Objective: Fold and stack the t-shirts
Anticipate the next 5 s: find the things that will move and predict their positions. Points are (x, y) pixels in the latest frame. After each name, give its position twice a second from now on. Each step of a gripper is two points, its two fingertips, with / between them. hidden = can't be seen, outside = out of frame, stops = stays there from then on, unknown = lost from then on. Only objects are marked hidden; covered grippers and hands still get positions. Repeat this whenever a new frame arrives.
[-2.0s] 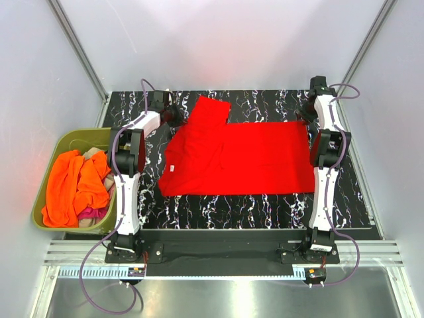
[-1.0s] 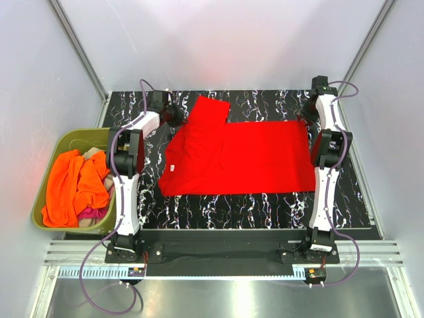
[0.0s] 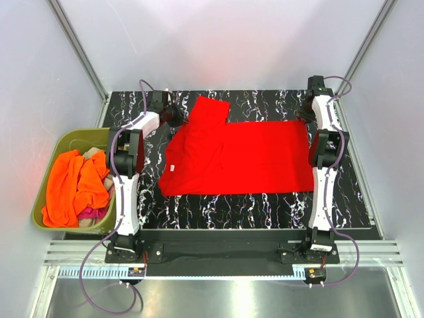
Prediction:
red t-shirt: (236, 154) (236, 154) (236, 154) (236, 156) (237, 160) (237, 163) stops
left gripper: (188, 121)/(186, 123) (187, 121)/(185, 123) (186, 119)/(184, 121) (183, 121)/(182, 123) (182, 129)/(180, 131) (180, 140)/(177, 142) (179, 154)/(172, 158) (187, 122)/(177, 128) (188, 126)/(179, 132) (186, 128)/(182, 131) (188, 114)/(186, 116)
right gripper: (298, 118)/(305, 123) (299, 118)/(303, 121) (301, 120)/(305, 122) (303, 126)/(306, 128) (307, 136)/(311, 138) (309, 142)/(312, 144) (306, 145)/(313, 152) (299, 132)/(315, 145) (295, 134)/(312, 147) (294, 133)/(311, 147) (292, 134)/(307, 148)

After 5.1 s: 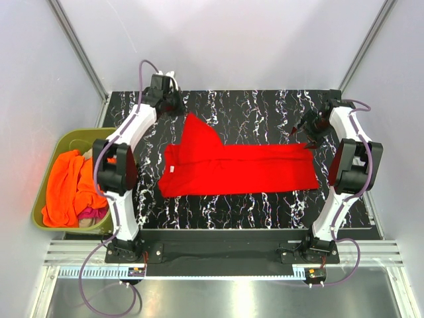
left gripper: (188, 112)/(186, 114) (199, 136)/(196, 138) (192, 158)/(189, 160) (185, 181)/(182, 183) (183, 183)/(181, 185) (183, 180)/(181, 181) (183, 177)/(181, 178) (183, 175)/(181, 176) (184, 173)/(182, 175) (183, 172)/(181, 174) (183, 167)/(181, 169)
right gripper: (291, 134)/(307, 148) (291, 136)/(305, 151) (291, 142)/(304, 157) (291, 149)/(302, 164) (297, 154)/(306, 167) (305, 158)/(312, 170) (309, 161)/(315, 172) (308, 162)/(315, 172) (307, 163)/(314, 172) (308, 164)/(313, 171) (309, 161)/(314, 167)

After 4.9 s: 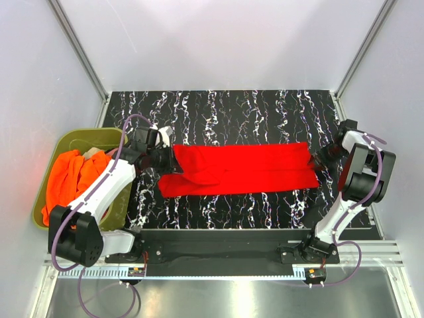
red t-shirt: (238, 169) (237, 165) (235, 162) (236, 153) (236, 152) (235, 153) (237, 159) (238, 163) stops
left gripper: (183, 172)/(181, 174) (181, 140)/(179, 142) (179, 108)/(177, 110) (184, 88)/(182, 90) (186, 85)/(184, 87) (184, 88)/(182, 90) (178, 113)/(176, 115) (172, 137)/(170, 139) (170, 152)/(168, 154) (170, 160)/(168, 162) (172, 166)/(170, 168)
right gripper: (309, 162)/(313, 169) (311, 149)/(315, 153) (314, 135)/(316, 138) (310, 125)/(312, 128) (307, 120)/(309, 123) (305, 122)/(307, 125) (304, 131)/(306, 133) (308, 140)/(310, 142) (309, 148)/(311, 150) (309, 153)/(311, 155) (310, 155)/(312, 157)

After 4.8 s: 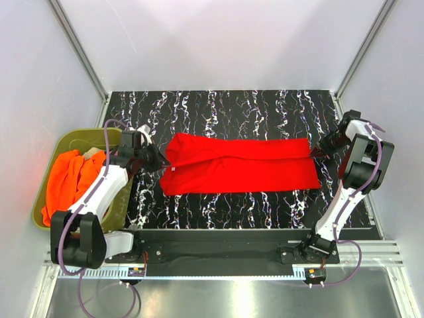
left gripper: (170, 164)/(168, 166) (174, 170)/(172, 172) (177, 177)/(171, 179) (178, 158)/(169, 162) (179, 135)/(170, 141) (180, 136)/(172, 140) (178, 138)/(174, 140) (178, 138)/(175, 140) (178, 138)/(175, 140) (179, 137)/(175, 139) (181, 133)/(175, 137)
right gripper: (309, 154)/(311, 156) (310, 155)/(312, 157) (310, 155)/(314, 159) (310, 142)/(319, 151) (308, 130)/(320, 143) (304, 136)/(315, 144) (304, 137)/(311, 143) (305, 137)/(310, 142) (306, 138)/(310, 142) (307, 137)/(311, 142) (309, 136)/(314, 144)

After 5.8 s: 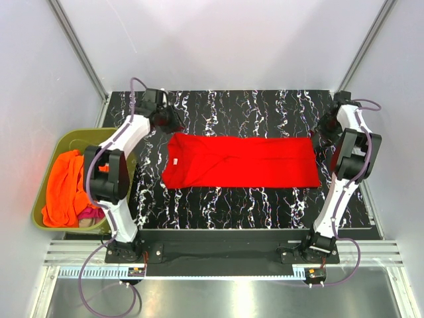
left gripper: (185, 129)/(176, 134) (195, 144)/(185, 147) (190, 149)/(181, 152) (176, 163)/(167, 167) (177, 168)/(168, 172) (178, 173)/(168, 177) (184, 180)/(174, 184) (186, 183)/(179, 185) (185, 181)/(181, 183) (186, 172)/(182, 174) (185, 163)/(180, 164)
right gripper: (311, 134)/(320, 147) (308, 147)/(311, 154) (277, 140)/(288, 148) (201, 143)/(211, 145) (198, 148)/(206, 148) (196, 153)/(202, 152) (195, 155)/(200, 153) (196, 156)/(200, 154) (199, 156)/(203, 154) (209, 155)/(213, 153) (216, 150)/(222, 149)

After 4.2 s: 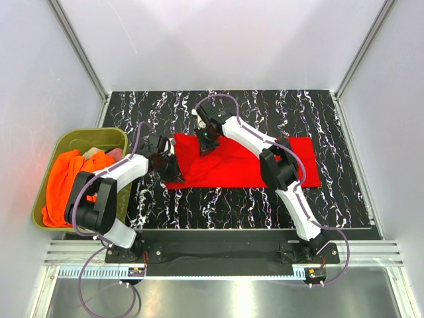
red t-shirt: (240, 162) (240, 162) (240, 162) (240, 162) (240, 162) (240, 161) (236, 164) (221, 168) (221, 168) (216, 166) (210, 164)
left gripper: (185, 181)/(181, 183) (186, 167)/(182, 168) (184, 160)/(177, 162) (182, 155)/(172, 158) (191, 157)/(181, 159) (193, 154)/(185, 156) (193, 135)/(185, 137) (199, 118)/(191, 121) (215, 123)/(207, 127) (219, 122)/(211, 126) (222, 117)/(214, 121)
right gripper: (201, 156)/(205, 154) (214, 154)/(218, 153) (216, 147)/(224, 147) (217, 139)/(229, 140) (248, 154)/(255, 154) (253, 165)/(257, 162) (235, 174)/(240, 172) (206, 169)/(210, 168) (240, 175)/(245, 174) (234, 185)/(239, 184) (220, 191)/(225, 190)

